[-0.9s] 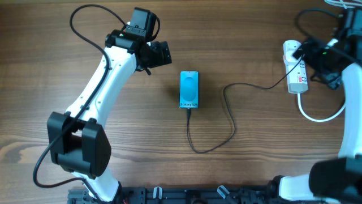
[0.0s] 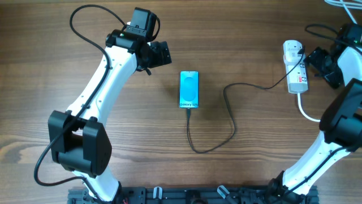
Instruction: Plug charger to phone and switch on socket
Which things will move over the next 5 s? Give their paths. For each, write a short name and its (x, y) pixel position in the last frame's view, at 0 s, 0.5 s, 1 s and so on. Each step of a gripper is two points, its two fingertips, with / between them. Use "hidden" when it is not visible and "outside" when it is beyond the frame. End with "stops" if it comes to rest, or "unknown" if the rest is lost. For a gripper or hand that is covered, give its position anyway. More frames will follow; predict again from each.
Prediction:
robot's right gripper: (310, 65)/(330, 82) (304, 64)/(324, 81) (302, 66)/(322, 82) (310, 70)/(332, 91) (292, 95)/(317, 115) (278, 103)/(303, 121) (261, 101)/(292, 96) (254, 105)/(287, 96) (256, 106)/(288, 102) (259, 105)/(291, 102) (255, 106)/(286, 102)

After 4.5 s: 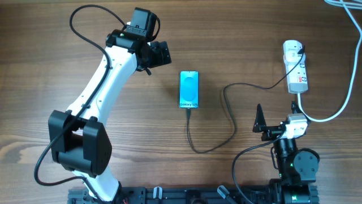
robot's left gripper: (138, 65)/(165, 58) (138, 65)/(165, 58) (137, 67)/(164, 60) (110, 90)/(138, 81) (106, 104)/(136, 108) (99, 105)/(131, 111) (97, 103)/(128, 106) (91, 109)/(122, 108) stops

